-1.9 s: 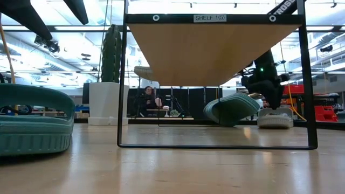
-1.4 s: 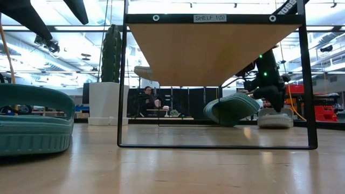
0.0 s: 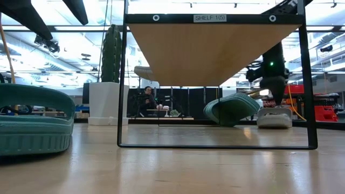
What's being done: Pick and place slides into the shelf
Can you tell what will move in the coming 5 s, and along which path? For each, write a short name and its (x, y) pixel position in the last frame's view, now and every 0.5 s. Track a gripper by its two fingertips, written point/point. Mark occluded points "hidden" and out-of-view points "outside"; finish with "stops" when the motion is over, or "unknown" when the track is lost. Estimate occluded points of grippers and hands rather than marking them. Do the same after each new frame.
white slide sandal: (274, 118) (274, 118) (274, 118) (279, 117) (285, 110) (281, 100) hidden (243, 18) hidden hidden hidden
robot's left gripper: (50, 39)/(85, 26) (50, 39)/(85, 26) (50, 39)/(85, 26) (50, 39)/(85, 26) (50, 40)/(85, 26) (50, 39)/(85, 26) (58, 37)/(91, 21) (93, 3)/outside outside outside outside
robot's right gripper: (279, 104)/(279, 102) (277, 105)/(276, 99) (277, 110)/(277, 103) (293, 117)/(293, 111) (289, 113)/(289, 112) (275, 88)/(275, 88) (249, 47)/(250, 47) (234, 32)/(234, 32) (229, 10)/(229, 10) outside outside

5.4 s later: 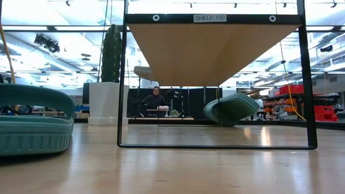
white slide sandal: hidden (174, 13) (166, 28) (164, 44) (165, 51) (168, 55) (169, 58) (169, 60) stops
robot's right gripper: outside (163, 19)/(163, 19) (156, 35)/(155, 35) (158, 50)/(158, 50) (161, 54)/(160, 54) (161, 55)/(161, 55) (162, 55)/(162, 55) (166, 63)/(166, 64) stops

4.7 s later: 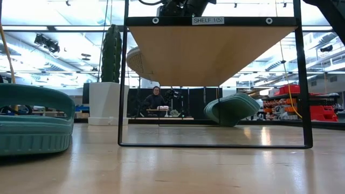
robot's right gripper: (167, 61)/(166, 61) (168, 62)/(167, 61) (170, 62)/(168, 62) (174, 63)/(171, 63) (174, 64)/(172, 63) (176, 60)/(174, 60) (179, 61)/(176, 61) (181, 60)/(178, 61) (187, 56)/(184, 56) (189, 58)/(185, 58) (201, 46)/(199, 46)

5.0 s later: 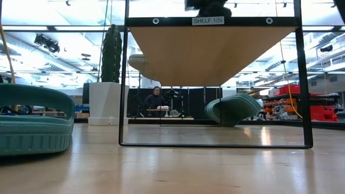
robot's left gripper: outside (86, 11)/outside (101, 33)/(133, 23) (103, 34)/(135, 24) (107, 33)/(138, 22) stops
robot's right gripper: (201, 46)/(199, 46) (219, 16)/(218, 17) (224, 37)/(224, 37) (222, 60)/(224, 62) (216, 57)/(219, 60) (218, 68)/(222, 70) (215, 68)/(218, 70) (215, 68)/(219, 71) (214, 72)/(218, 74) (215, 73)/(215, 73) (218, 67)/(218, 67)

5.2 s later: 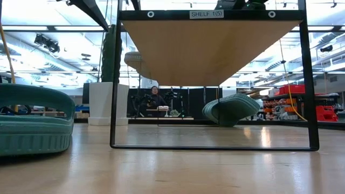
robot's left gripper: (109, 31)/(140, 21) (109, 31)/(139, 20) (109, 31)/(140, 20) (110, 31)/(140, 20) (110, 31)/(140, 20) (110, 31)/(141, 20) (109, 30)/(139, 19) (99, 27)/(130, 16) (92, 24)/(123, 13) (79, 25)/(111, 17) (78, 26)/(111, 18)
robot's right gripper: (220, 66)/(220, 66) (238, 61)/(238, 62) (261, 41)/(262, 42) (296, 72)/(296, 77) (294, 78)/(286, 79) (275, 82)/(272, 81) (256, 84)/(256, 82) (250, 88)/(253, 84) (256, 96)/(260, 92) (258, 96)/(262, 93) (257, 91)/(261, 89)

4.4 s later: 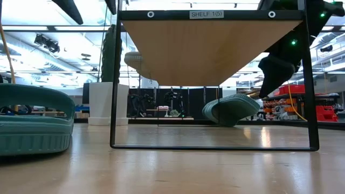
green slide sandal: (33, 121) (33, 121) (33, 121) (33, 121) (33, 121) (33, 121) (33, 121) (33, 121) (33, 120) (40, 120) (44, 114)
robot's left gripper: (81, 24)/(113, 16) (78, 25)/(110, 18) (64, 31)/(99, 25) (53, 33)/(90, 29) (16, 57)/(58, 55) outside/(33, 71) (15, 109)/(40, 99) (27, 116)/(48, 109) (17, 132)/(39, 124) (31, 127)/(38, 123) (39, 108)/(42, 107)

